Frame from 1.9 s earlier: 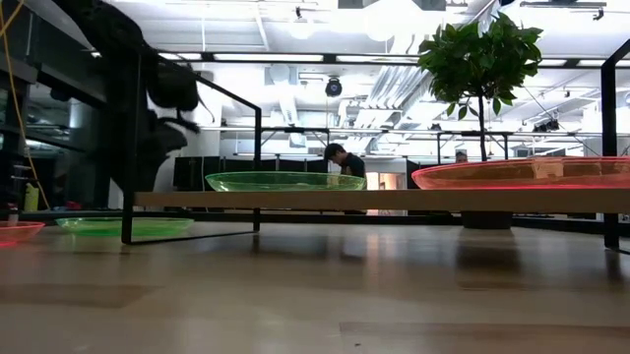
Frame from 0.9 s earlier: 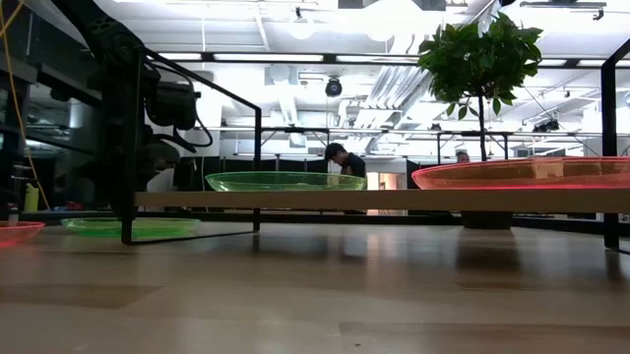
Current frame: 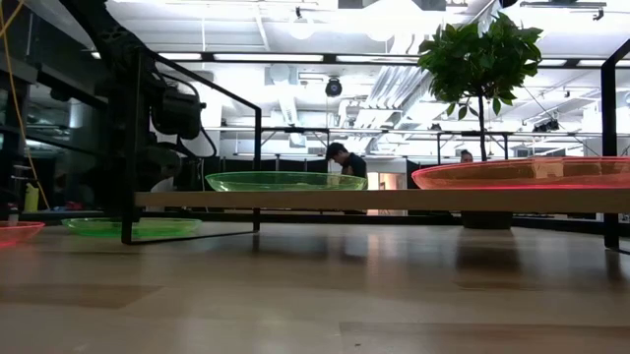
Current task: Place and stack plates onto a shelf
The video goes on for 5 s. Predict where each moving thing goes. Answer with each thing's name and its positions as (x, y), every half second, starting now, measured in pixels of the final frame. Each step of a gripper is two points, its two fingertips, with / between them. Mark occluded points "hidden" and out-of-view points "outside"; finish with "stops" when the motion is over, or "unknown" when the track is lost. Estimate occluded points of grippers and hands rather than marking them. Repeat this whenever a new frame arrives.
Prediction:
green plastic plate: (132, 227) (138, 222) (183, 171) (248, 123) (313, 75) (339, 65) (306, 110) (286, 145) (285, 162) (283, 179) (283, 179)
robot's left gripper: (114, 231)/(130, 229) (124, 226)/(125, 226) (163, 150)/(163, 150) (226, 36)/(226, 36) outside (289, 66)/(289, 66) (270, 112)/(270, 112) (272, 115)/(273, 115) (272, 117)/(275, 116) outside outside

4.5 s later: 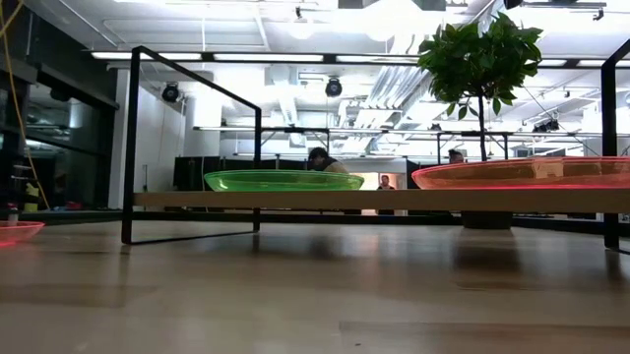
robot's left gripper: outside outside outside outside outside (107, 27)/(94, 3) (51, 106)/(33, 95) (91, 139)/(67, 132) (55, 192)/(27, 187) (45, 212)/(15, 205) (39, 230)/(8, 221)

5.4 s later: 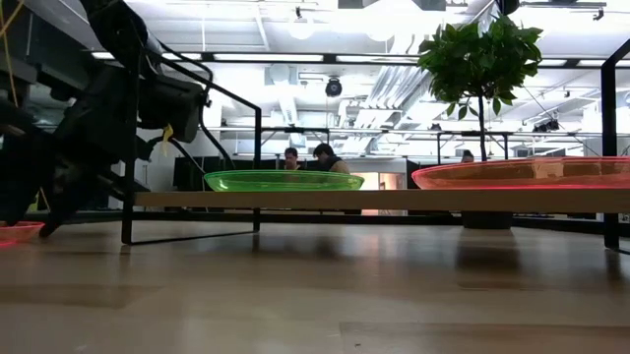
green plastic plate: (283, 179) (283, 179) (283, 179) (285, 179) (292, 179) stops
green plastic plate: (285, 182) (285, 182) (285, 182) (286, 182) (293, 182) stops
red plastic plate: (18, 231) hidden hidden hidden hidden hidden hidden hidden (100, 158) (250, 58) (361, 9)
robot's left gripper: (31, 236)/(0, 227) (15, 235)/outside (14, 231)/outside outside outside outside outside (8, 200)/(8, 200) (133, 137)/(133, 137) (233, 38)/(233, 38) (326, 9)/(326, 9)

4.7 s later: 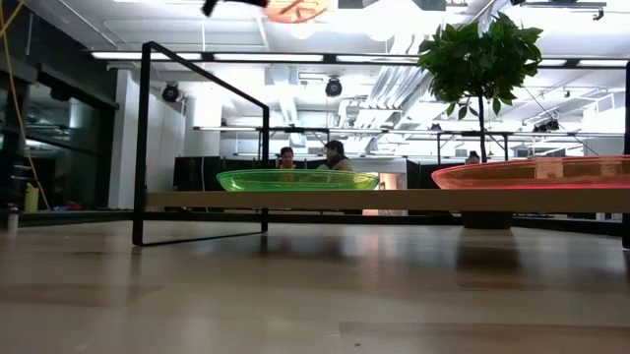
green plastic plate: (297, 179) (297, 179) (297, 179) (297, 179) (297, 179) (297, 179) (297, 179) (297, 179) (281, 180) (214, 184) (206, 184)
green plastic plate: (298, 182) (298, 182) (298, 182) (298, 182) (298, 182) (298, 182) (298, 182) (298, 182) (282, 183) (214, 187) (206, 187)
red plastic plate: (294, 8) (406, 10) (532, 47) (536, 90) (540, 134) (543, 168) (543, 168) (543, 168) (514, 171) (392, 180) (379, 181)
red plastic plate: (543, 174) (543, 174) (543, 174) (543, 174) (543, 174) (543, 174) (543, 174) (543, 174) (514, 176) (392, 184) (379, 184)
wooden shelf with black frame: (389, 187) (389, 187) (389, 187) (389, 187) (389, 187) (389, 187) (389, 187) (389, 187) (370, 187) (292, 187) (281, 187)
robot's left gripper: (265, 6)/(265, 6) (358, 24)/(358, 24) (423, 73)/(423, 73) (439, 136)/(439, 136) (432, 145)/(446, 133) (389, 16)/outside outside outside outside outside outside
robot's right gripper: outside outside outside outside outside outside outside outside outside (488, 51)/(488, 51) outside

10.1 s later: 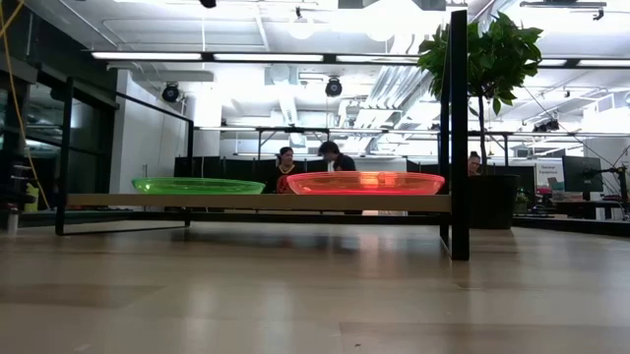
green plastic plate: hidden hidden (235, 94) (207, 153) (200, 168) (197, 179) (196, 184) stops
robot's left gripper: outside outside outside outside outside outside outside outside outside outside (139, 62)/(139, 62)
robot's right gripper: outside outside (281, 92)/(281, 92) (259, 138)/(259, 138) (243, 127)/(251, 136) (276, 76)/(287, 96) outside outside (463, 115)/(463, 115) (451, 122)/(451, 122) (447, 93)/(447, 93)

